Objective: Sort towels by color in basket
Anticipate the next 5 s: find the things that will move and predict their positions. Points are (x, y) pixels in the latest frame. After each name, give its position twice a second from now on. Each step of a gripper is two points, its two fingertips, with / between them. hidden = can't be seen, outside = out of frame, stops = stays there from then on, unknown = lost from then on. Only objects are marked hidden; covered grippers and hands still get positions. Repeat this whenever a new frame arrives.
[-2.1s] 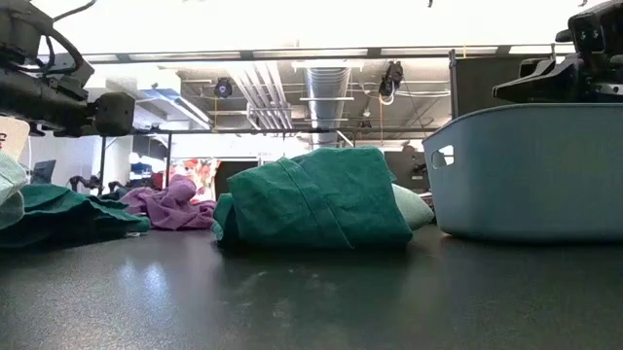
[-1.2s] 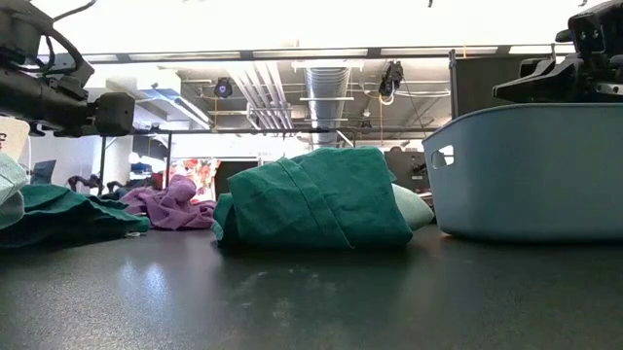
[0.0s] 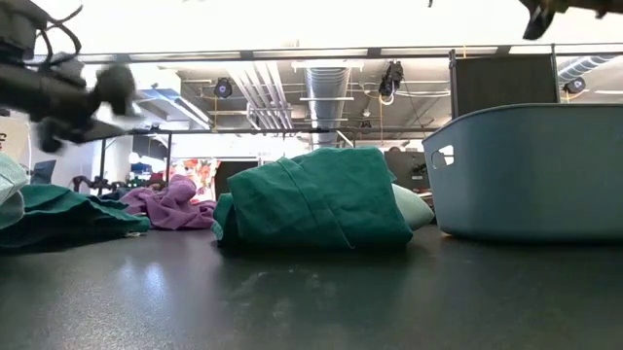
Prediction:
dark green towel: (66, 216) (66, 216) (66, 216) (66, 216) (68, 220) (176, 187) hidden hidden hidden hidden hidden
blue-grey plastic basket: (540, 172) (540, 172) (540, 172) (540, 172) (540, 172) (540, 172) (540, 172) (540, 172) (542, 169) (543, 161) (539, 153)
left gripper: (144, 117)/(132, 132) (165, 79)/(167, 117) (122, 124)/(120, 144) (79, 170)/(72, 172) (48, 214)/(41, 208) (154, 171)/(149, 170) (287, 163)/(279, 164) (335, 193)/(315, 197) (304, 143)/(288, 160) (245, 67)/(245, 100) (202, 59)/(210, 93)
right gripper: (506, 0)/(525, 39) outside outside outside outside outside outside (396, 23)/(404, 38) (372, 72)/(387, 83) (338, 146)/(364, 153) (330, 179)/(363, 184)

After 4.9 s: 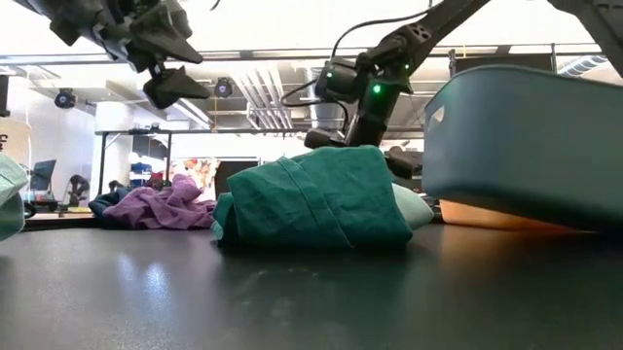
dark green towel: hidden hidden hidden hidden hidden hidden hidden (358, 144) (460, 110) hidden hidden
blue-grey plastic basket: (540, 149) (532, 168) (531, 171) stops
left gripper: (202, 60)/(210, 95) (201, 52)/(209, 82) (205, 53)/(211, 82) (208, 55)/(213, 83) (209, 56)/(214, 82) (210, 56)/(215, 82) (208, 46)/(218, 64) (217, 8)/(229, 19) (232, 0)/(245, 20) (205, 13)/(213, 49) (192, 31)/(191, 69)
right gripper: (329, 187)/(362, 193) (334, 151)/(368, 152) (331, 146)/(364, 149) (329, 142)/(359, 146) (326, 164)/(357, 168) (323, 186)/(354, 191) (334, 204)/(349, 206) (368, 119)/(375, 121) (457, 68)/(464, 68) (472, 121)/(480, 121) (469, 149)/(478, 149)

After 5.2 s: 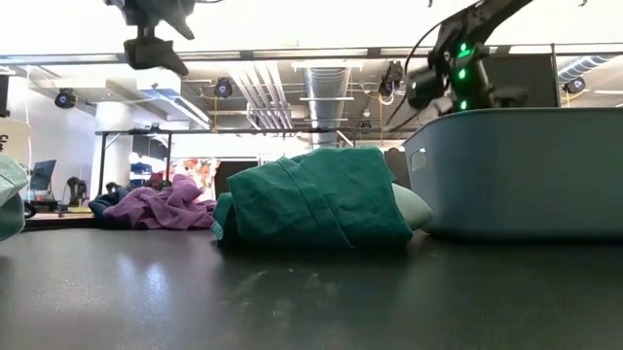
dark green towel: (313, 200) (313, 200) (313, 200) (313, 200) (313, 200) (302, 194) (299, 159) (308, 107) (317, 55) (311, 40) (300, 35)
mint green towel: (336, 208) (336, 208) (336, 208) (336, 208) (336, 208) (327, 206) (299, 209) (262, 216) (225, 223) (218, 225) (218, 225)
left gripper: (194, 39)/(189, 74) (188, 59)/(178, 93) (188, 53)/(180, 91) (198, 59)/(203, 102) (239, 152)/(232, 170) (252, 180)/(238, 180) outside outside outside outside outside
right gripper: (469, 148)/(478, 148) (462, 153)/(484, 153) (429, 125)/(455, 128) (379, 44)/(398, 65) (375, 1)/(390, 30) (383, 0)/(396, 24) outside outside outside outside outside

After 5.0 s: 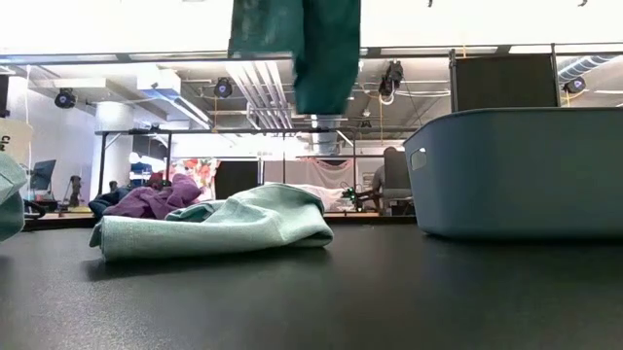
dark green towel: (300, 35) (406, 56) (496, 104) (476, 113) hidden hidden hidden hidden hidden hidden hidden
purple towel: (165, 207) (165, 207) (165, 207) (165, 207) (165, 207) (165, 207) (165, 207) (165, 207) (165, 207) (211, 181) (276, 137)
left gripper: outside outside (199, 0)/(200, 3) (198, 0)/(201, 13) (199, 0)/(201, 16) (195, 13)/(197, 37) (203, 66)/(196, 84) (196, 144)/(176, 151) (195, 188)/(176, 189) (221, 149)/(209, 151) (256, 70)/(251, 76)
right gripper: outside outside (477, 59)/(484, 59) (474, 84)/(481, 84) (492, 148)/(499, 148) (487, 173)/(496, 173) (477, 167)/(506, 167) (444, 122)/(489, 127) (403, 78)/(441, 98) (366, 37)/(392, 66) (334, 4)/(348, 31)

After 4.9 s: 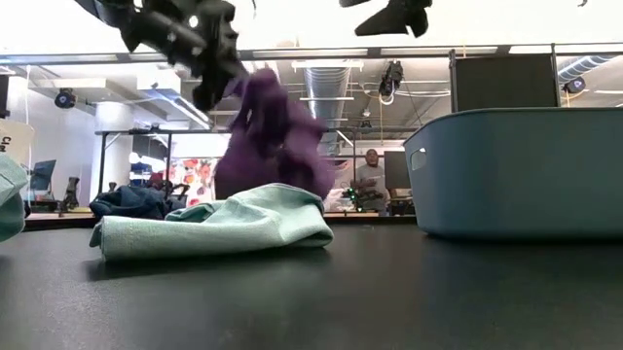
purple towel: (273, 146) (289, 103) (286, 152) (286, 186) (285, 193) (316, 158) (367, 100) (418, 43) (516, 78) hidden (484, 105)
left gripper: (251, 80)/(245, 86) (277, 30)/(275, 36) (280, 99)/(275, 104) (289, 155)/(282, 165) (232, 112)/(217, 127) (203, 79)/(193, 100) (187, 43)/(185, 66) (171, 7)/(176, 31) (170, 0)/(182, 41) (145, 5)/(160, 58) (152, 15)/(162, 61)
right gripper: (340, 4)/(354, 33) (310, 2)/(324, 21) (315, 26)/(335, 39) (327, 75)/(345, 86) (280, 132)/(304, 139) outside outside outside (520, 34)/(529, 34) (508, 142)/(516, 142) (499, 84)/(507, 84)

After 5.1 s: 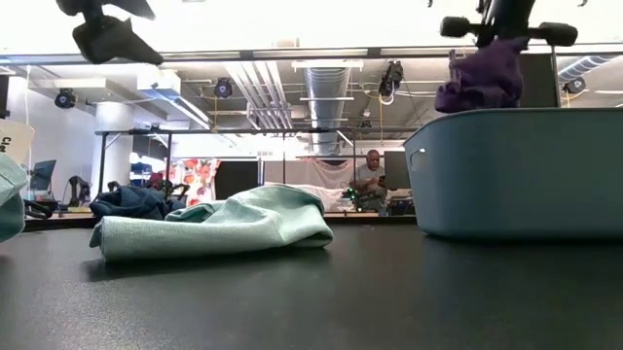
left gripper: (155, 17)/(164, 61) (184, 25)/(178, 63) (178, 75)/(165, 98) (190, 81)/(179, 103) (213, 41)/(207, 72) (223, 40)/(215, 71) (218, 54)/(207, 81) (210, 61)/(199, 86) (208, 73)/(194, 95) (209, 87)/(192, 106) (209, 95)/(191, 113)
right gripper: (497, 64)/(505, 64) (501, 145)/(510, 145) (500, 174)/(515, 175) (492, 167)/(531, 169) (481, 146)/(531, 150) (478, 131)/(526, 134) (479, 126)/(524, 128) stops

